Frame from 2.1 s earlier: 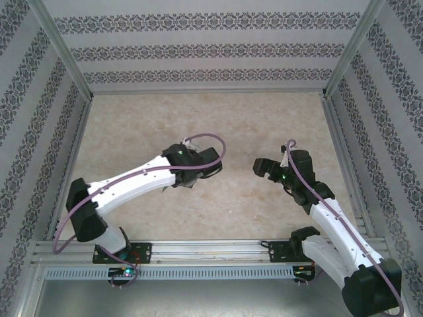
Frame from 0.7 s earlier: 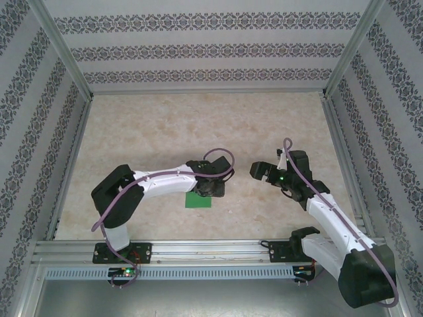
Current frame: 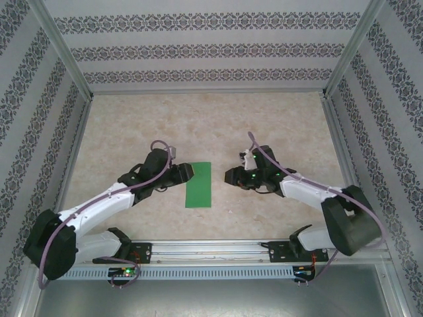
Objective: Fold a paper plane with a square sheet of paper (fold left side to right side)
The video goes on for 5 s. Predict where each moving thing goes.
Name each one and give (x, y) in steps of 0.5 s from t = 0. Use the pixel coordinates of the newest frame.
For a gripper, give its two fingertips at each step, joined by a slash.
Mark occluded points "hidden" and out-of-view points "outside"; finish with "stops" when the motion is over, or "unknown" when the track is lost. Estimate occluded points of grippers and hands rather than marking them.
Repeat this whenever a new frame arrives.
robot's left gripper: (182, 174)/(192, 171) (178, 179)/(186, 175) (179, 179)/(187, 176) (182, 187)/(189, 183) (187, 191)/(192, 187) (189, 189)/(195, 186) (191, 188)/(195, 186) (194, 187)/(194, 187) stops
robot's right gripper: (224, 179)/(229, 181) (211, 184)/(211, 184) (209, 184)/(209, 184) (210, 185)/(210, 185) (212, 185)/(212, 185) (212, 185)/(212, 185) (212, 185)/(212, 185) (213, 182)/(215, 182) (212, 194)/(222, 186) (203, 217)/(213, 199) (196, 206)/(203, 194)

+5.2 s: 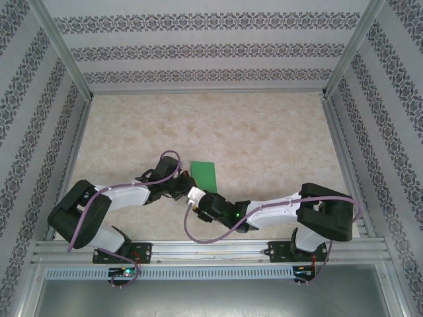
robot's left gripper: (196, 186)/(196, 186) (189, 185)/(195, 181) (192, 175)/(196, 173) (200, 175)/(202, 175) stops
robot's right gripper: (196, 204)/(201, 196) (201, 200)/(201, 200) (200, 202)/(200, 202) (199, 203)/(199, 203) (200, 202)/(200, 202) (204, 197)/(204, 197) (208, 194)/(208, 194) (210, 192)/(210, 192) stops

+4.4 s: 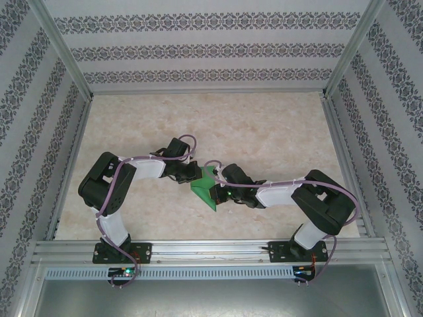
robot's left gripper: (200, 178)/(201, 177) (200, 178)/(201, 177) (200, 178)/(201, 177) (200, 178)/(201, 177) (200, 178)/(201, 177) (198, 175)/(201, 174) (189, 173)/(192, 172) (187, 186)/(189, 186) (195, 188)/(197, 187) (201, 190)/(203, 189) (201, 191)/(203, 190)

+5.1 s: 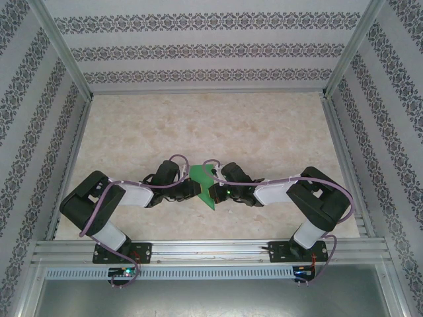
robot's right gripper: (210, 192)/(210, 192) (210, 192)/(210, 192) (211, 192)/(213, 191) (214, 188)/(220, 186) (209, 199)/(209, 199) (207, 202)/(207, 202) (208, 204)/(208, 204) stops

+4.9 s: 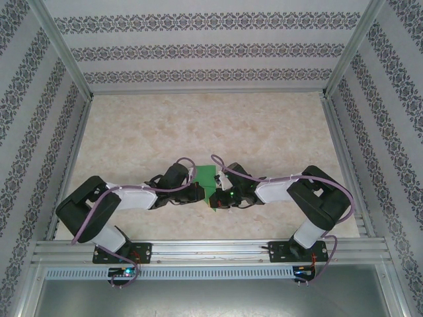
robot's left gripper: (204, 195)/(205, 195) (204, 195)/(205, 195) (204, 195)/(204, 195) (197, 187)/(197, 187) (185, 179)/(186, 179) (200, 188)/(201, 188) (202, 193)/(202, 193) stops

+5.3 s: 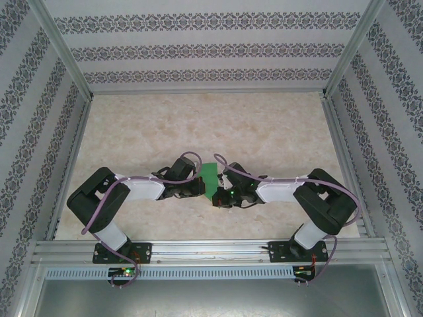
robot's left gripper: (204, 190)/(204, 190) (204, 190)/(204, 190) (204, 190)/(205, 190) (191, 177)/(199, 175) (180, 183)/(189, 180) (185, 182)/(193, 178) (193, 177)/(197, 175) (197, 171)/(197, 171) stops
robot's right gripper: (213, 204)/(213, 204) (219, 207)/(219, 207) (225, 198)/(230, 199) (215, 189)/(224, 187) (212, 187)/(213, 187) (214, 186)/(214, 186) (216, 186)/(216, 186) (220, 183)/(225, 182) (212, 196)/(222, 191) (206, 196)/(215, 191) (207, 194)/(214, 191)

